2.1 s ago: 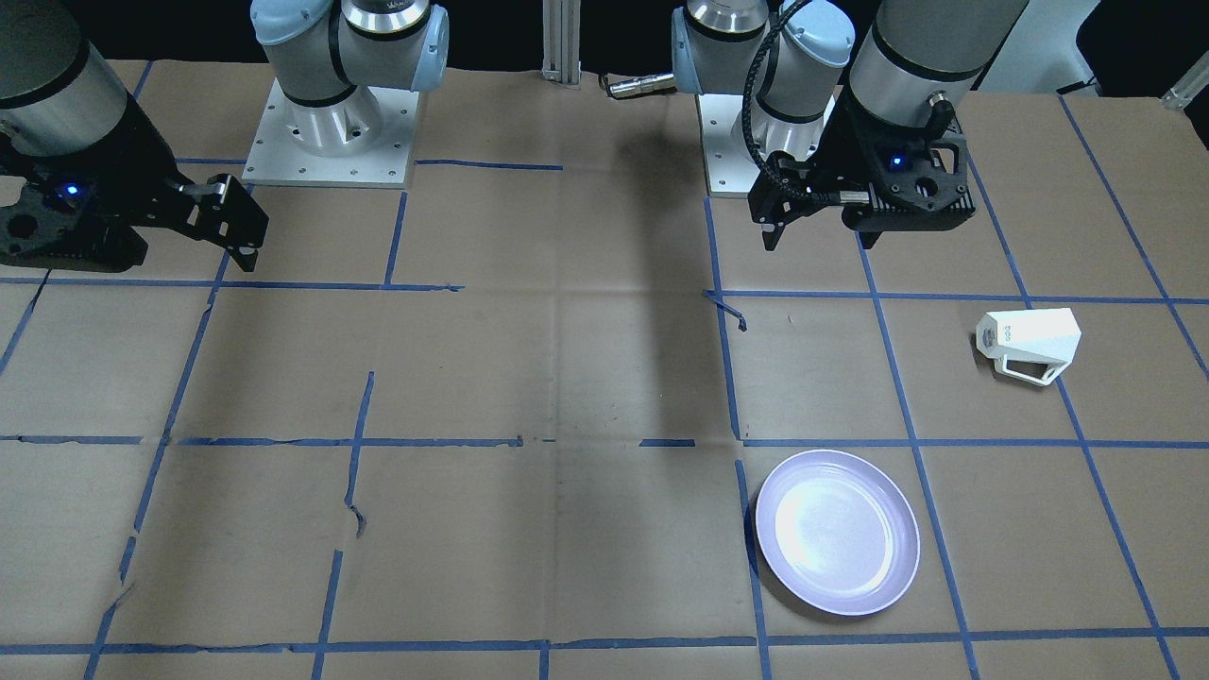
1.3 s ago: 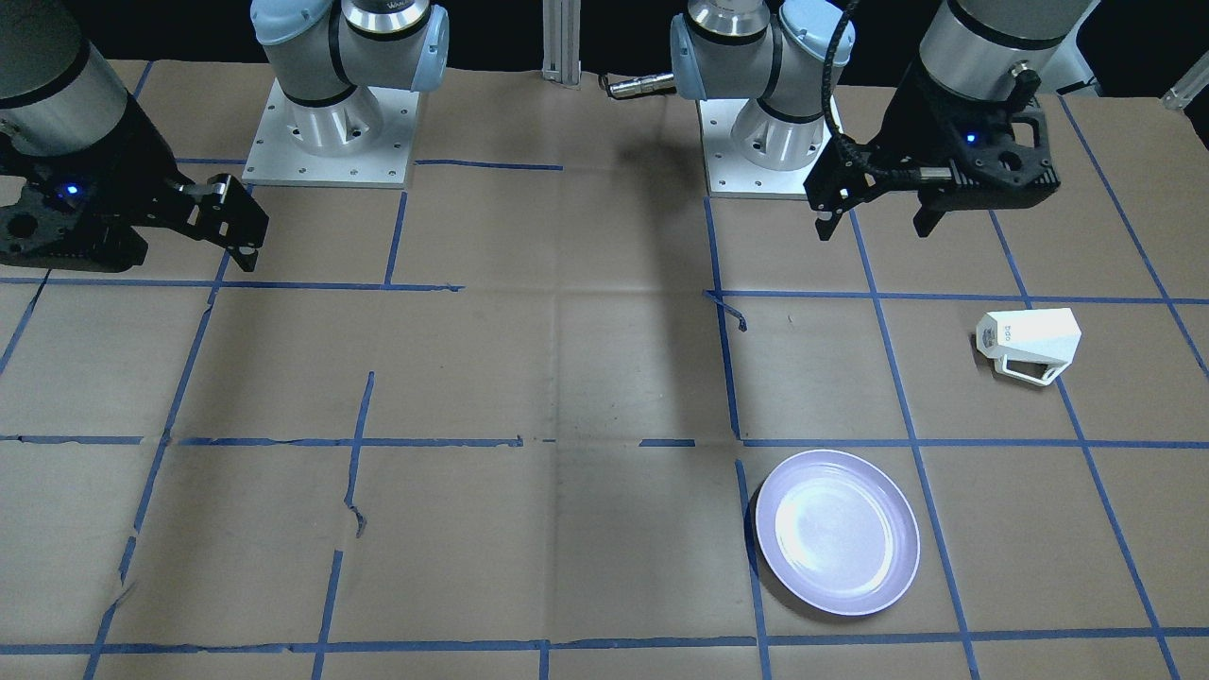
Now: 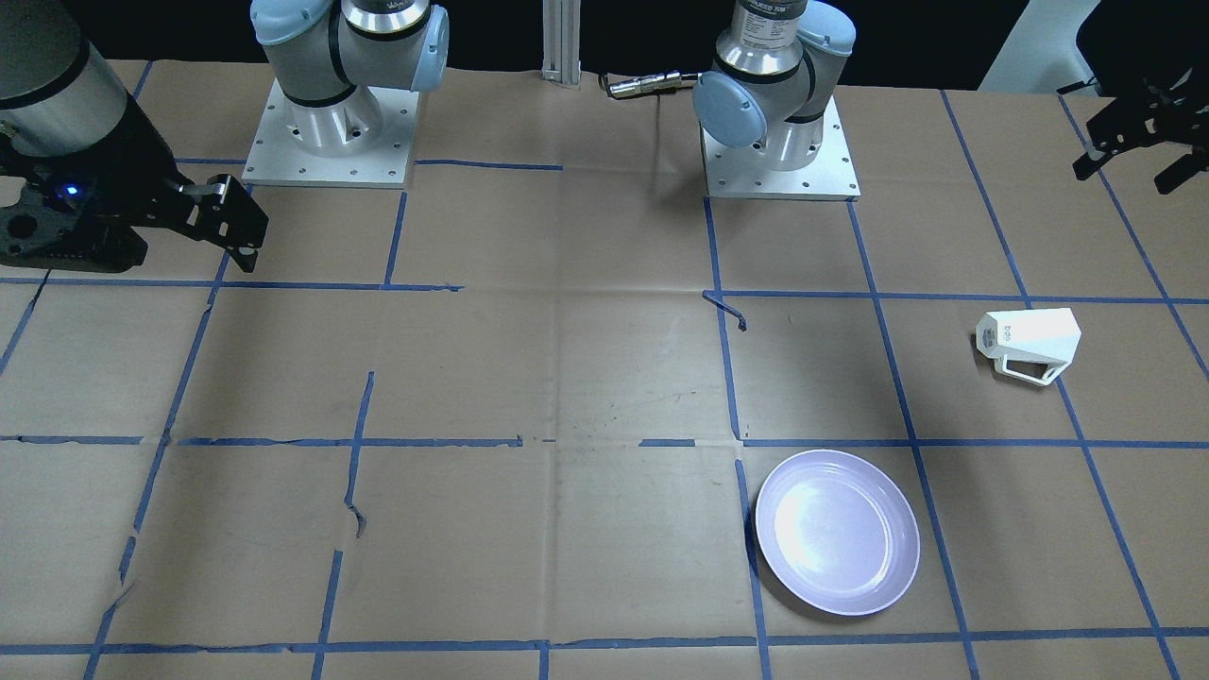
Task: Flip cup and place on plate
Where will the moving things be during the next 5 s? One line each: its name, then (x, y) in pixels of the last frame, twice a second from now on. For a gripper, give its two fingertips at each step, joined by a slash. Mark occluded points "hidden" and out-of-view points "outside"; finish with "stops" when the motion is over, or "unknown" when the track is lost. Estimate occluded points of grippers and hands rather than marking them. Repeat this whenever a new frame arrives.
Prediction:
white faceted cup: (1030, 342) (1030, 342) (1030, 342) (1030, 342) (1030, 342) (1030, 342) (1039, 340) (1048, 338) (1053, 340) (1032, 372) (979, 424)
robot's left gripper: (1151, 192)/(1076, 179) (1173, 238)/(1112, 222) (1164, 284)/(1113, 265) (1136, 319)/(1097, 297) (1107, 341)/(1078, 316) (1064, 336)/(1046, 309) (1048, 329)/(1039, 317) (1053, 318)/(1052, 316) (1062, 314)/(1060, 313) (1034, 337)/(1032, 336) (971, 405)/(968, 404)

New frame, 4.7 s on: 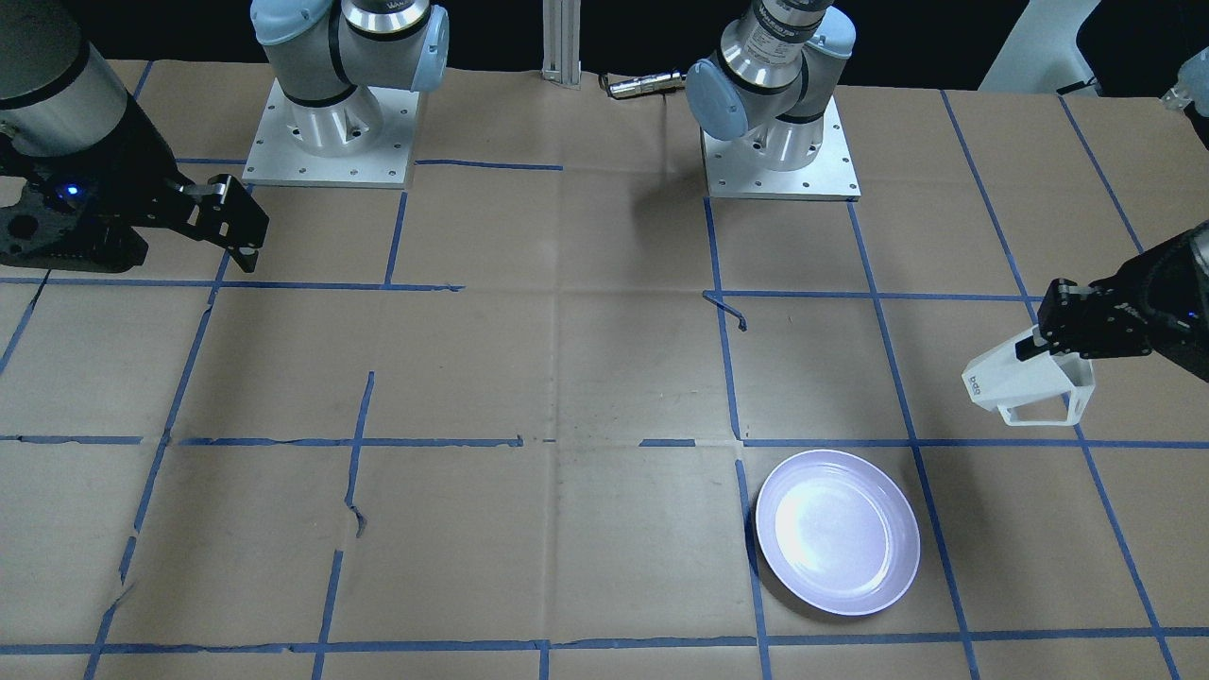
white faceted cup: (1026, 382) (958, 444) (890, 506) (871, 511) (861, 504) stops
robot's left gripper: (1019, 356)/(1017, 354) (945, 430)/(942, 429) (865, 487)/(862, 486) (831, 489)/(828, 487) (823, 486)/(819, 484) (850, 491)/(802, 470) (876, 438)/(794, 418) (865, 325)/(777, 316) (863, 282)/(773, 276) (870, 259)/(778, 255) (878, 252)/(786, 250)

